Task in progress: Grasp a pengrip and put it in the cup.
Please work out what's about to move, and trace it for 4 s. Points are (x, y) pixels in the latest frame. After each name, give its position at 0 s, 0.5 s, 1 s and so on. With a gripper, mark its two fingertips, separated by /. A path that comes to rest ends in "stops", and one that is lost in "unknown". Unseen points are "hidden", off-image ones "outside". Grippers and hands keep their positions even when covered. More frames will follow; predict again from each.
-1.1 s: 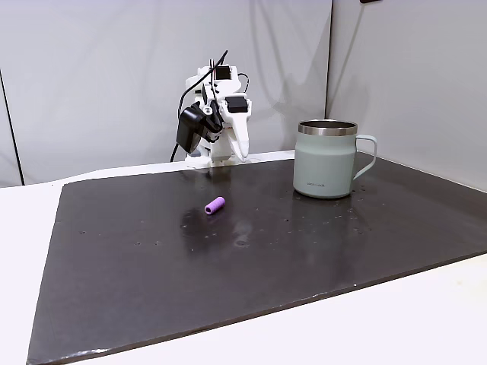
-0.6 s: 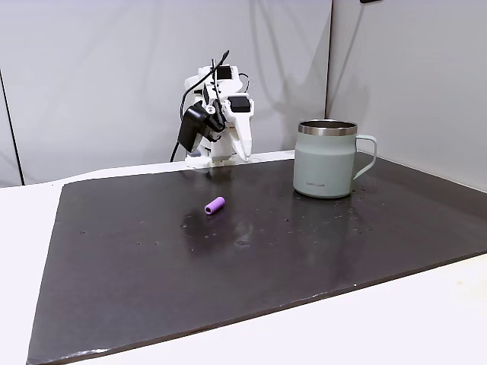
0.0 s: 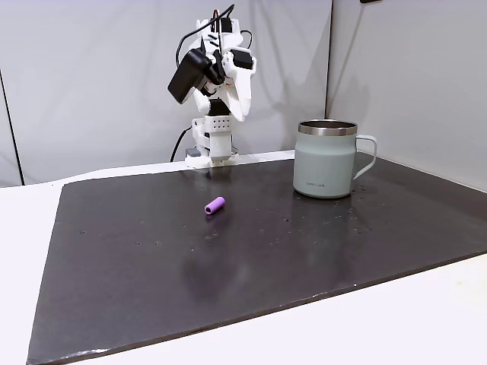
purple pen grip: (215, 205) (215, 205) (215, 205) (215, 205) (212, 205) (218, 150) (283, 97) (320, 88) hidden
white robot gripper: (241, 121)/(245, 116) (210, 135)/(215, 133) (201, 174)/(222, 178) (201, 200)/(224, 207) (207, 205)/(218, 211) (211, 150)/(222, 153) (277, 97)/(290, 100) (318, 96)/(334, 95) (320, 106)/(344, 101)

